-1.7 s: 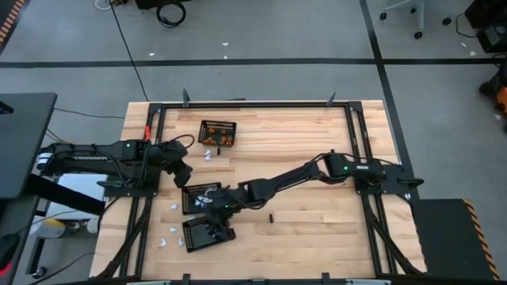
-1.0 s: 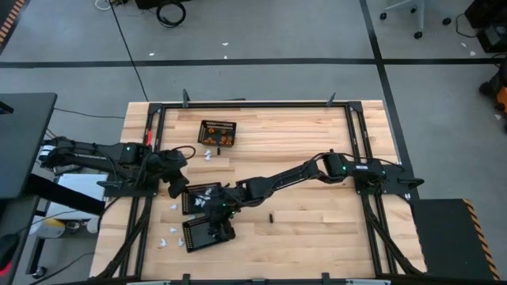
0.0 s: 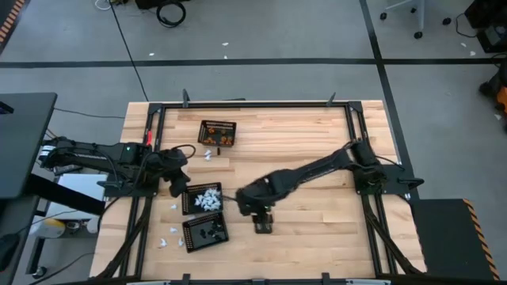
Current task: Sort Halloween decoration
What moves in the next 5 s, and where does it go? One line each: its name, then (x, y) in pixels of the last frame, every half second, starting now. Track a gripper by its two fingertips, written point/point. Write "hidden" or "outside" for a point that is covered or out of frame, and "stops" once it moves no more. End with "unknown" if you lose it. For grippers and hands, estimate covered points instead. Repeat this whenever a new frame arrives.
robot's right gripper: (254, 223)/(253, 214) (276, 222)/(278, 213) (275, 221)/(281, 217) (264, 219)/(272, 217) (268, 217)/(277, 214) (268, 222)/(277, 219) (269, 221)/(274, 219) (271, 220)/(272, 219) (259, 222)/(260, 222) (232, 215)/(232, 214) (215, 226)/(216, 225)

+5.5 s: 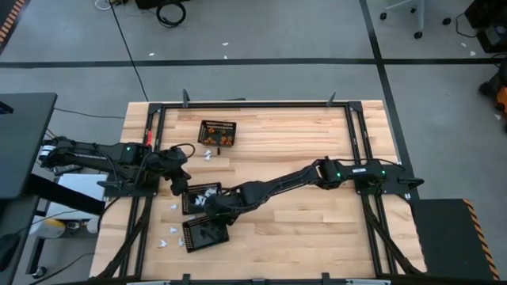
robot's left gripper: (190, 178)/(190, 178) (190, 179)/(190, 179) (191, 176)/(191, 176) (194, 174)/(195, 174) (194, 174)/(194, 174) (193, 174)/(193, 174) (193, 174)/(193, 174) (193, 174)/(193, 174) (193, 177)/(193, 177) (190, 178)/(191, 179) (192, 166)/(196, 169)
robot's right gripper: (212, 231)/(217, 225) (243, 204)/(248, 195) (288, 184)/(295, 178) (299, 175)/(310, 173) (297, 177)/(307, 175) (299, 177)/(300, 177) (289, 182)/(290, 182) (255, 201)/(256, 200) (213, 220)/(214, 219) (209, 229)/(213, 223) (218, 209)/(222, 201)

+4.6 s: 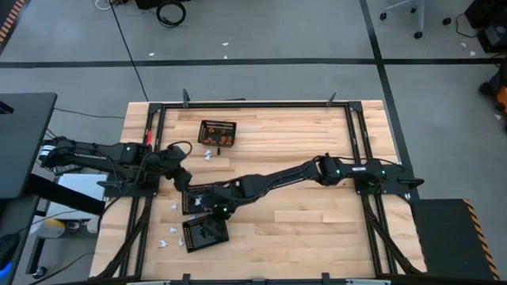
robot's left gripper: (190, 175)/(192, 177) (197, 164)/(200, 166) (209, 157)/(212, 161) (210, 152)/(212, 156) (217, 162)/(217, 165) (206, 182)/(207, 184) (197, 197)/(198, 199) (197, 186)/(198, 188) (204, 159)/(211, 164) stops
robot's right gripper: (207, 226)/(211, 220) (225, 194)/(229, 186) (245, 156)/(250, 148) (244, 159)/(248, 150) (239, 176)/(241, 168) (229, 190)/(232, 183) (228, 203)/(232, 196) (236, 191)/(240, 185) (261, 150)/(266, 143) (257, 141)/(261, 134) (250, 144)/(253, 137)

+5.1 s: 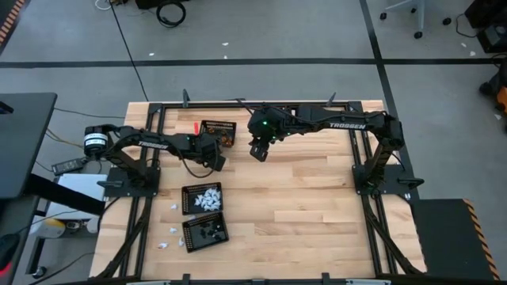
robot's left gripper: (204, 156)/(213, 160) (207, 155)/(214, 159) (209, 157)/(213, 159) (210, 160)/(213, 162) (216, 168)/(217, 169) (215, 169)/(215, 170) (211, 167)/(212, 168) (205, 163)/(205, 163) stops
robot's right gripper: (250, 144)/(253, 137) (249, 145)/(251, 138) (248, 146)/(251, 139) (251, 147)/(254, 140) (252, 150)/(255, 142) (241, 171)/(242, 164) (235, 191)/(234, 180) (225, 193)/(223, 182) (226, 192)/(225, 186) (226, 190)/(226, 187) (231, 190)/(230, 187)

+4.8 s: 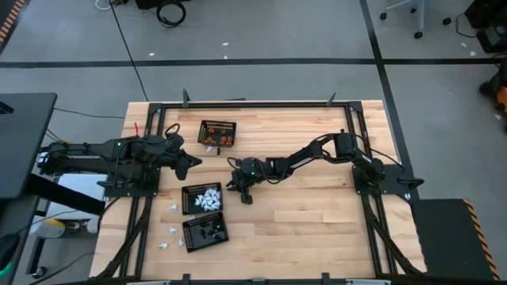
white ghost decoration: (228, 188) (222, 191) (216, 194) stops
robot's right gripper: (228, 191)/(228, 188) (231, 192)/(230, 189) (215, 199)/(214, 196) (205, 205)/(204, 199) (209, 180)/(209, 173) (227, 164)/(228, 158) (217, 159)/(221, 150) (217, 156)/(223, 149) (217, 155)/(223, 148) stops

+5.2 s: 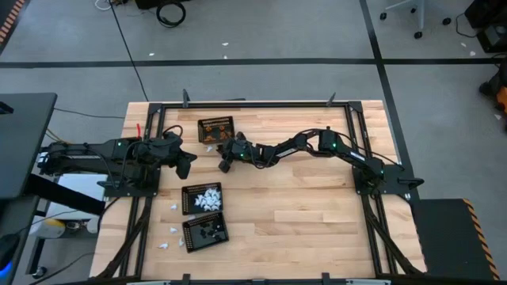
black bat decoration: (219, 149) (215, 158) (211, 168) (210, 182) (205, 213) (205, 226) stops
robot's left gripper: (197, 157)/(197, 158) (196, 157)/(197, 158) (196, 161)/(196, 161) (195, 162)/(195, 163) (195, 166)/(196, 167) (194, 176)/(194, 177) (194, 178)/(194, 179) (195, 173)/(195, 174) (197, 162)/(198, 163) (197, 163)/(198, 163) (193, 163)/(193, 164)
robot's right gripper: (218, 151)/(220, 147) (216, 154)/(218, 151) (211, 166)/(211, 164) (211, 186)/(211, 184) (213, 224)/(213, 221) (206, 229)/(206, 223) (205, 210)/(206, 203) (210, 178)/(212, 173) (212, 160)/(216, 152) (211, 164)/(214, 155) (204, 159)/(208, 150)

